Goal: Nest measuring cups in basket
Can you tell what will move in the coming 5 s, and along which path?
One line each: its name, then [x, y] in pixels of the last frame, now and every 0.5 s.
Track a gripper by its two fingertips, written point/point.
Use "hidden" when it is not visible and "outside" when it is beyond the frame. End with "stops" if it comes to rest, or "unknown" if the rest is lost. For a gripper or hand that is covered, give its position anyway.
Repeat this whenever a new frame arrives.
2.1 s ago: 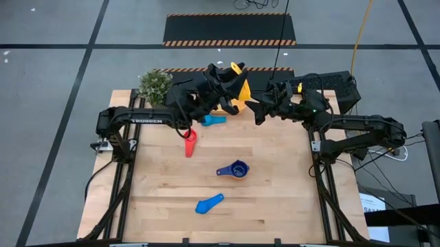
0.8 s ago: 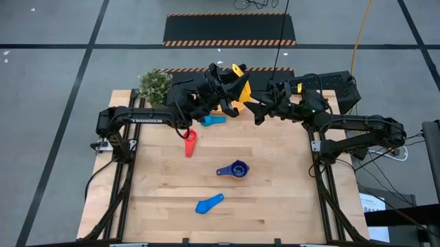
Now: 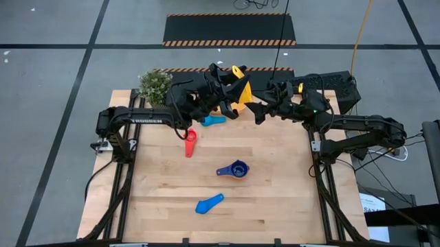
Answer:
yellow measuring cup: [243, 86] [243, 86] [245, 89] [246, 89] [245, 94] [241, 109] [239, 121] [240, 124] [240, 125] [235, 133] [226, 145]
robot's left gripper: [246, 66]/[249, 74] [245, 66]/[249, 74] [249, 69]/[252, 77] [254, 76]/[256, 83] [243, 74]/[249, 86] [216, 87]/[222, 87] [215, 114]/[221, 111] [227, 127]/[234, 125] [230, 126]/[231, 126] [229, 132]/[230, 132] [222, 146]/[222, 146]
robot's right gripper: [253, 93]/[246, 101] [254, 93]/[246, 101] [250, 97]/[247, 100] [250, 96]/[250, 96] [254, 92]/[253, 93] [249, 108]/[249, 108] [250, 121]/[250, 121] [250, 123]/[250, 123] [250, 123]/[250, 123] [251, 124]/[251, 125] [261, 126]/[261, 126]

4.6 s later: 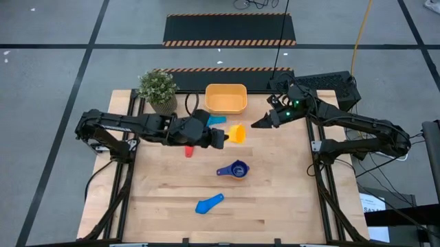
yellow measuring cup: [234, 134] [224, 148] [223, 161] [228, 173] [230, 173] [230, 166] [236, 169] [240, 172] stops
robot's left gripper: [228, 136]/[229, 136] [219, 149]/[220, 149] [218, 172]/[218, 172] [221, 178]/[221, 178] [217, 178]/[217, 178] [222, 170]/[222, 170] [232, 176]/[232, 176] [232, 175]/[232, 175] [229, 180]/[231, 180] [223, 181]/[230, 184] [214, 166]/[221, 174]
robot's right gripper: [252, 125]/[252, 125] [263, 126]/[263, 126] [271, 125]/[270, 125] [281, 118]/[280, 119] [280, 124]/[280, 125] [279, 128]/[280, 128] [280, 129]/[281, 130] [280, 130]/[281, 131] [280, 131]/[281, 132] [281, 134]/[282, 135] [284, 141]/[287, 141]

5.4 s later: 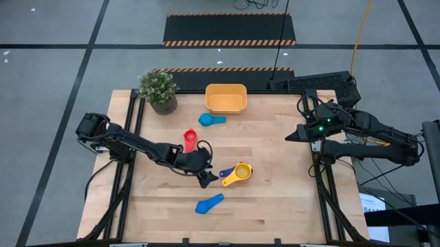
robot's left gripper: [213, 168]/[218, 179] [221, 166]/[225, 184] [232, 166]/[238, 184] [229, 167]/[233, 184] [225, 167]/[228, 184] [224, 170]/[227, 182] [225, 175]/[226, 181] [221, 169]/[226, 182] [212, 156]/[220, 164] [214, 138]/[217, 142] [209, 118]/[212, 123]
robot's right gripper: [285, 139]/[289, 140] [282, 135]/[285, 136] [280, 141]/[284, 141] [281, 143]/[284, 143] [282, 144]/[284, 144] [282, 144]/[284, 144] [281, 144]/[284, 144] [282, 144]/[284, 144] [270, 145]/[273, 145] [248, 140]/[254, 144] [247, 132]/[253, 137]

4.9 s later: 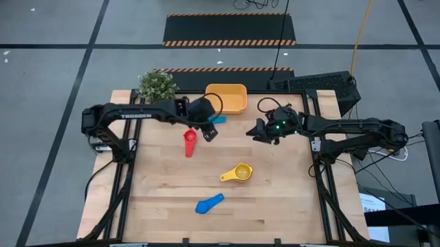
robot's left gripper: [211, 122]/[214, 127] [206, 115]/[209, 120] [203, 104]/[208, 112] [200, 107]/[206, 117] [196, 111]/[201, 118] [193, 113]/[196, 118] [194, 116]/[196, 120] [202, 120]/[203, 124] [204, 113]/[206, 117] [206, 112]/[210, 121] [212, 119]/[214, 129]
robot's right gripper: [246, 134]/[253, 138] [241, 129]/[248, 132] [237, 128]/[244, 133] [235, 129]/[242, 133] [233, 127]/[241, 131] [220, 119]/[228, 123] [223, 116]/[231, 120] [221, 118]/[229, 121] [223, 118]/[232, 121] [222, 127]/[230, 129] [225, 128]/[233, 129]

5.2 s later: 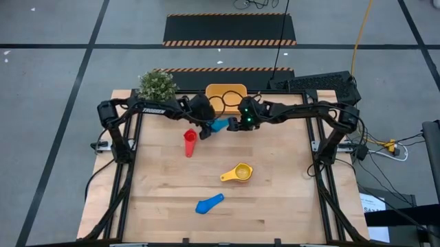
teal measuring cup: [219, 126] [223, 139] [223, 139] [224, 138] [225, 136] [229, 131] [236, 120] [236, 110] [237, 99] [235, 71] [237, 68]
robot's left gripper: [212, 123]/[214, 132] [217, 136]/[216, 146] [217, 136]/[216, 146] [216, 135]/[216, 145] [208, 123]/[211, 134] [193, 98]/[201, 109] [199, 108]/[207, 118] [203, 110]/[210, 122] [208, 106]/[214, 112] [206, 77]/[211, 84] [212, 68]/[216, 77]
robot's right gripper: [227, 129]/[236, 129] [231, 131]/[240, 131] [228, 135]/[236, 134] [233, 136]/[234, 136] [232, 135]/[232, 135] [241, 128]/[241, 128] [251, 118]/[251, 118] [252, 110]/[252, 110] [252, 100]/[252, 100] [253, 68]/[253, 68] [256, 58]/[256, 58]

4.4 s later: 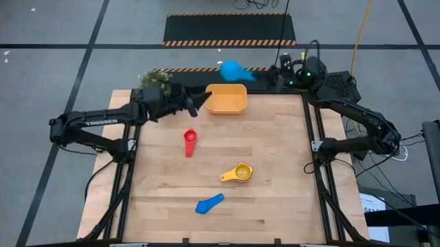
teal measuring cup: [235, 72] [237, 69] [238, 65] [237, 65] [235, 66] [232, 66] [217, 89] [213, 101] [211, 109] [210, 117] [212, 114]
robot's left gripper: [207, 86]/[212, 92] [210, 67]/[214, 76] [231, 71]/[237, 82] [244, 67]/[250, 76] [246, 69]/[248, 72] [243, 70]/[244, 70] [207, 85]/[207, 85] [205, 107]/[206, 107] [205, 113]/[205, 114] [195, 108]/[195, 109] [200, 107]/[200, 107]
robot's right gripper: [252, 75]/[252, 75] [257, 55]/[257, 55] [250, 70]/[250, 70] [254, 72]/[254, 72] [249, 74]/[249, 74] [248, 74]/[247, 74] [254, 104]/[256, 110] [239, 106]/[241, 115] [224, 112]/[226, 122] [226, 106]/[228, 117] [224, 105]/[225, 116]

